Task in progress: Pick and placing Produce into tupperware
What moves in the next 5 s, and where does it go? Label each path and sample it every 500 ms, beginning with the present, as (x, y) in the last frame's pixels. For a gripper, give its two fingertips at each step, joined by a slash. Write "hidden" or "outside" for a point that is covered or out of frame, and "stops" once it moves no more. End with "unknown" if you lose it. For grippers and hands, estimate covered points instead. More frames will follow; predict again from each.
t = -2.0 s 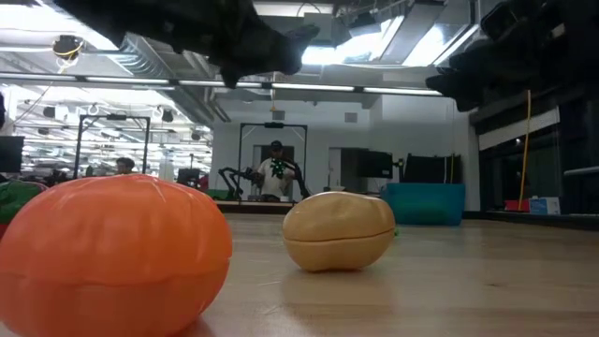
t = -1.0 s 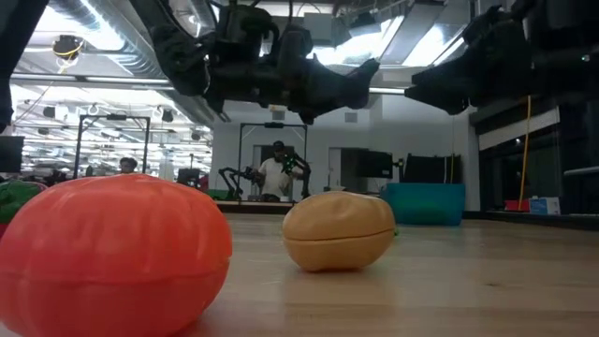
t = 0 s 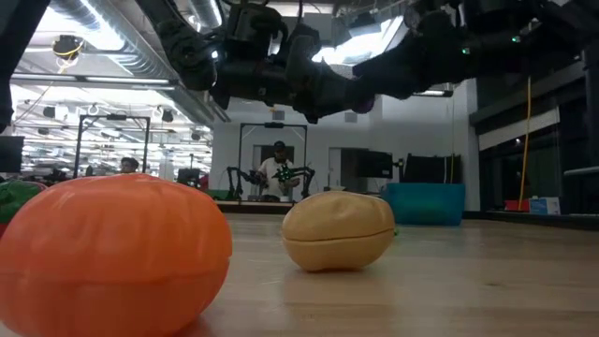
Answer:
purple toy vegetable: (359, 95) (359, 97) (358, 99) (355, 98) (353, 99) (362, 104) (385, 110) (403, 130) (421, 150) (421, 166) (419, 181)
robot's left gripper: (371, 98)/(372, 94) (370, 101)/(371, 97) (370, 102)/(371, 97) (370, 100)/(371, 93) (370, 100)/(372, 91) (363, 105)/(363, 95) (342, 110)/(340, 100) (333, 125)/(333, 119) stops
robot's right gripper: (352, 72)/(350, 83) (351, 78)/(348, 88) (350, 82)/(349, 85) (350, 81)/(349, 84) (351, 82)/(350, 84) (358, 86)/(357, 88) (380, 94)/(379, 95) (418, 119)/(419, 118) (416, 137)/(417, 137) (408, 155)/(408, 155) (415, 181)/(415, 181)

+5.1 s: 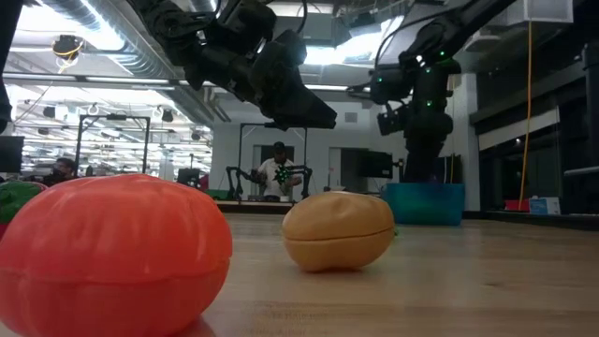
robot's left gripper: (335, 124)/(334, 117) (335, 124)/(334, 117) (335, 124)/(334, 118) (307, 120)/(307, 115) (248, 66)/(241, 58) (244, 62)/(234, 52) (254, 77)/(237, 56) (246, 64)/(216, 33) (200, 107)/(162, 91) (146, 85)/(73, 79) (113, 127)/(15, 137)
robot's right gripper: (418, 184)/(418, 184) (420, 187)/(419, 188) (407, 173)/(407, 175) (398, 102)/(398, 107) (405, 56)/(397, 66) (402, 70)/(394, 80) (392, 85)/(385, 95) (392, 85)/(385, 94) (392, 83)/(385, 94) (390, 78)/(384, 91) (386, 67)/(380, 81)

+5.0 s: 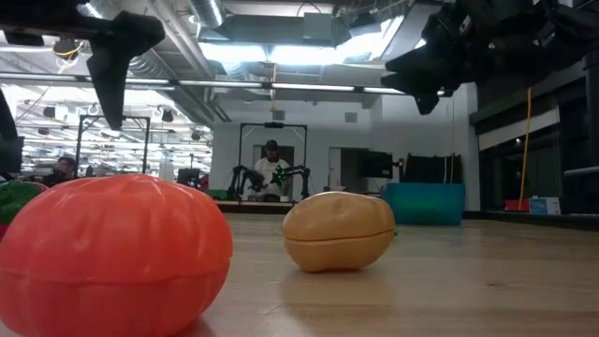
red toy strawberry with green top: (16, 214) (16, 214) (16, 214) (16, 214) (16, 214) (16, 214) (16, 214) (16, 214) (16, 214) (13, 214) (87, 168)
robot's left gripper: (113, 127)/(15, 137) (111, 127)/(14, 136) (76, 133)/outside (75, 131)/outside (73, 164)/outside (71, 197)/outside (60, 219)/outside (72, 220)/outside (70, 230)/outside (36, 235)/outside (95, 203)/(29, 208)
robot's right gripper: (386, 67)/(380, 81) (387, 64)/(381, 78) (387, 64)/(381, 78) (387, 63)/(381, 77) (378, 78)/(373, 92) (372, 80)/(367, 93) stops

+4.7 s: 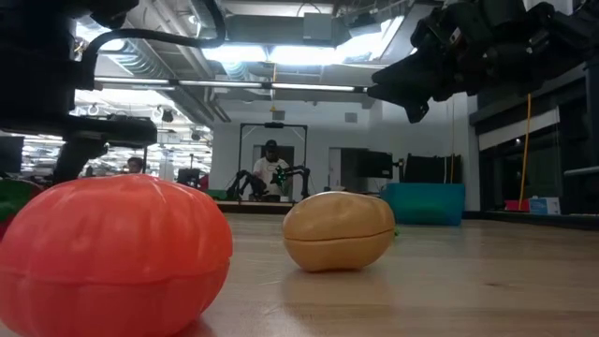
red toy strawberry with green top: (11, 213) (138, 139) (289, 63) (357, 28) (358, 43) (348, 42) (341, 47) (341, 51) stops
robot's left gripper: (38, 233)/outside (159, 163)/(110, 166) (313, 77)/(297, 74) (370, 43)/(372, 38) (370, 54)/(376, 47) (359, 52)/(362, 40) (358, 53)/(360, 41) (357, 59)/(359, 47) (356, 62)/(359, 51) stops
robot's right gripper: (372, 80)/(367, 92) (372, 80)/(367, 93) (389, 72)/(382, 85) (432, 67)/(418, 82) (430, 75)/(416, 87) (415, 89)/(406, 95) (406, 75)/(396, 83) (378, 70)/(368, 80) (370, 69)/(360, 79) stops

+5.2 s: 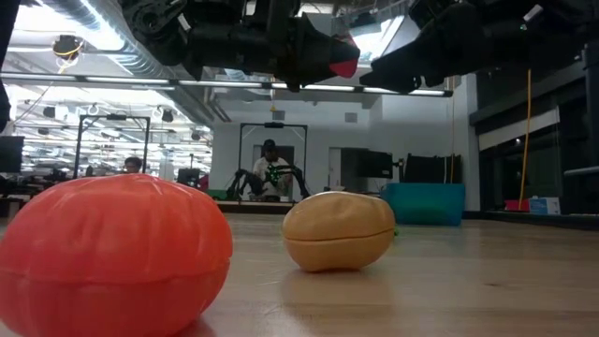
robot's right gripper: (372, 67)/(359, 81) (369, 55)/(357, 73) (369, 68)/(356, 60) (341, 61)/(335, 55) (330, 67)/(325, 59) (329, 69)/(326, 62) stops

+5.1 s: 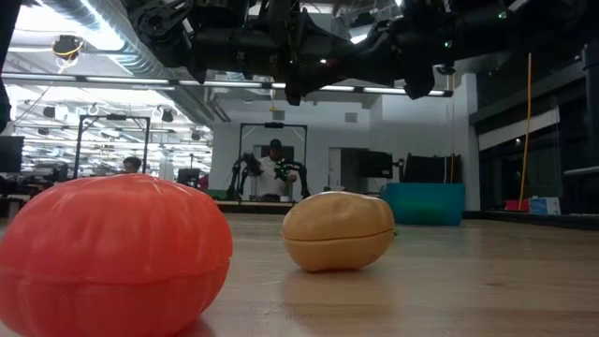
red toy strawberry with green top: (340, 57) (343, 58) (345, 59) (348, 62) (376, 79) (397, 97) (409, 122) (421, 134) (423, 149) (418, 169) (417, 183)
robot's left gripper: (355, 71)/(357, 51) (354, 74)/(356, 54) (353, 81)/(354, 57) (347, 102)/(348, 80) (322, 105)/(321, 86) (284, 80)/(278, 62) (269, 78)/(262, 60) (269, 81)/(262, 64) stops
robot's right gripper: (330, 72)/(330, 64) (331, 73)/(330, 65) (331, 71)/(331, 63) (334, 75)/(337, 67) (363, 86)/(366, 80) (384, 114)/(388, 112) (394, 128)/(398, 130) (408, 137)/(415, 140) (411, 153)/(416, 155) (416, 181)/(419, 180) (414, 196)/(416, 195)

